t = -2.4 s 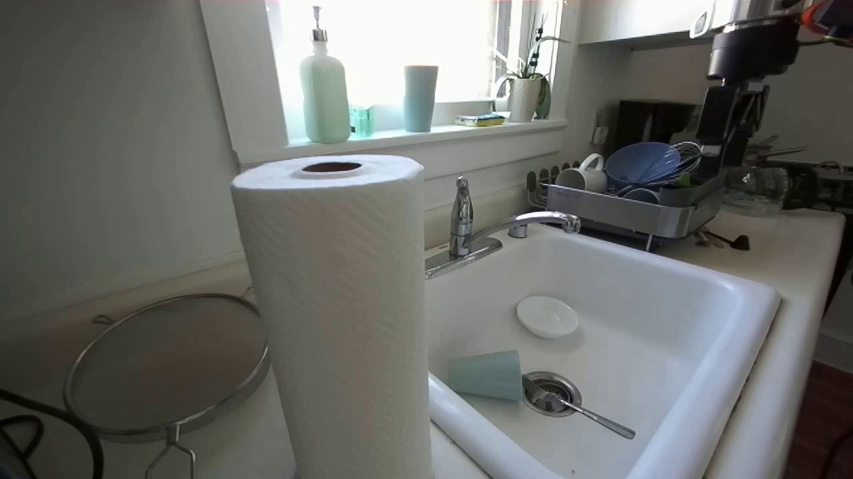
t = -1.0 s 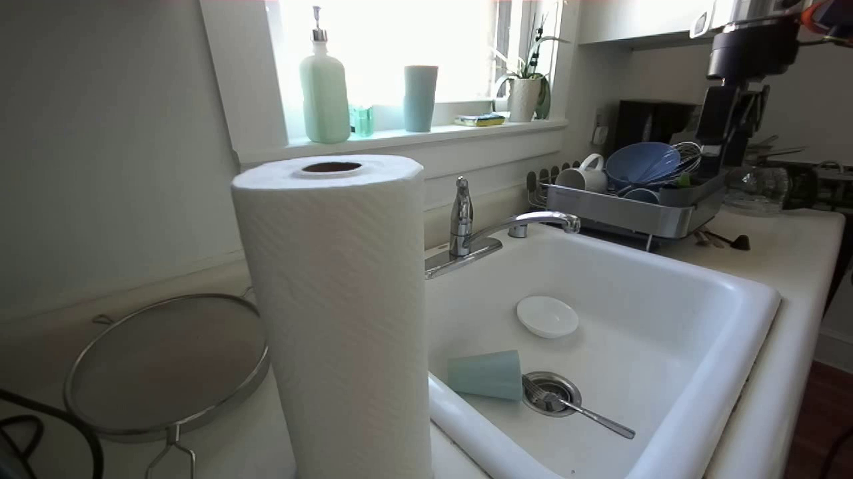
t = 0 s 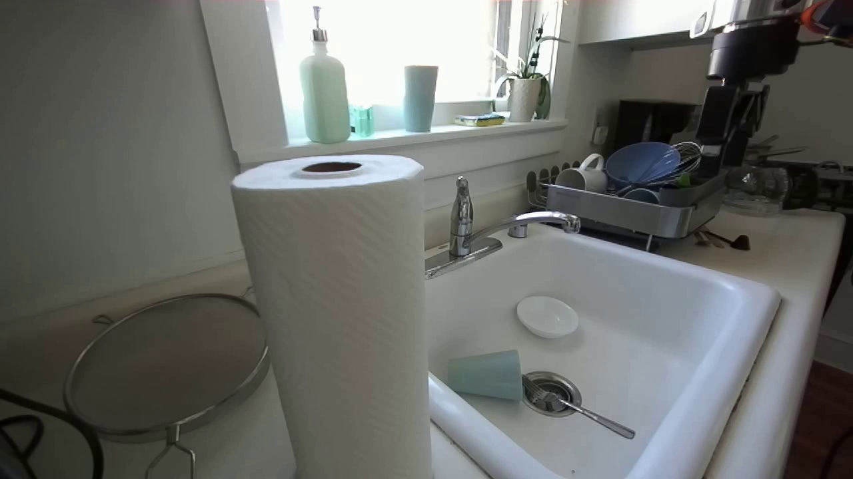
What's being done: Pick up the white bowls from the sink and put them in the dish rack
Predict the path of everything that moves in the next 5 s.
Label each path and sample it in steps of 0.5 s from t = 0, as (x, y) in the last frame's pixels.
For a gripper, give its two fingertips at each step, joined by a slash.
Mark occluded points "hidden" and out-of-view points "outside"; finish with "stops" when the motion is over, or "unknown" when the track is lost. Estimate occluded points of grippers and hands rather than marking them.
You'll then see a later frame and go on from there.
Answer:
gripper: (731, 165)/(709, 174) (678, 182)/(656, 195) (613, 230)/(597, 251) (587, 266)/(579, 294) (584, 272)/(576, 300) (571, 281)/(566, 310) (556, 300)/(556, 330) (541, 307)/(543, 338) (541, 321)/(542, 342) (544, 328)/(544, 341) (545, 333)/(545, 339)

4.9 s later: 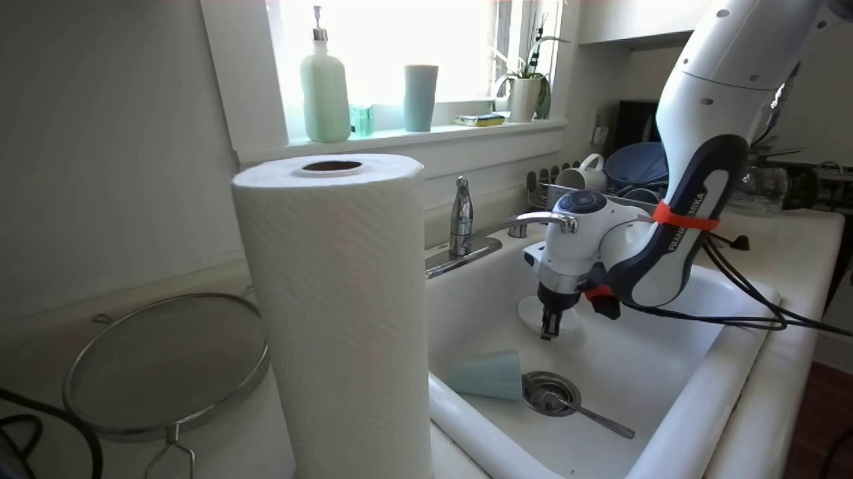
white bowl: (548, 318) (550, 317) (552, 310) (557, 315) (571, 290) (588, 245) (601, 191) (603, 164) (606, 159) (595, 160) (589, 164)
gripper: (545, 334)/(545, 340) (547, 328)/(546, 332) (546, 316)/(545, 319) (551, 322)/(550, 324) (564, 300)/(563, 302) (585, 245)/(584, 246) (599, 182)/(598, 182) (598, 154)/(597, 154) (608, 151)/(606, 150) (599, 151)/(597, 150) (575, 160)/(573, 159)

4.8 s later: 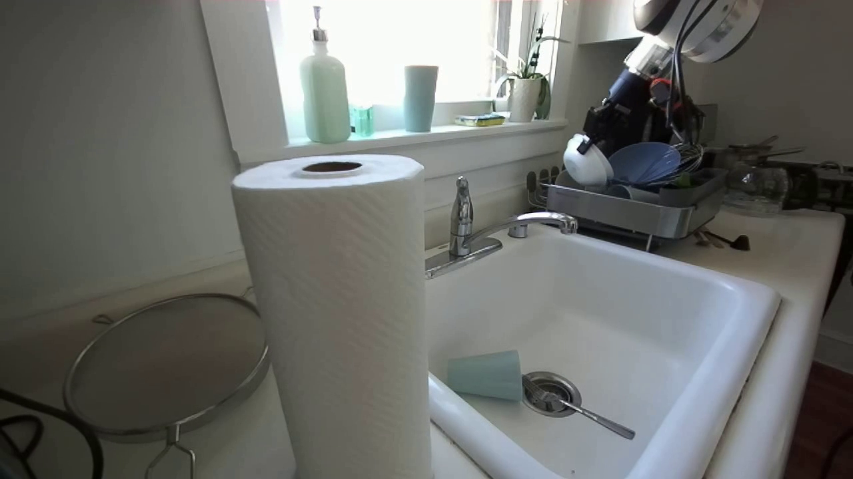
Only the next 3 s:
white bowl: (588, 161) (592, 168) (595, 175) (600, 183) stops
gripper: (583, 154)/(580, 154) (575, 161)/(573, 161) (589, 171)/(587, 170) (594, 175)/(592, 175) (596, 188)/(586, 187) (604, 181)/(588, 179) (620, 140)/(608, 143)

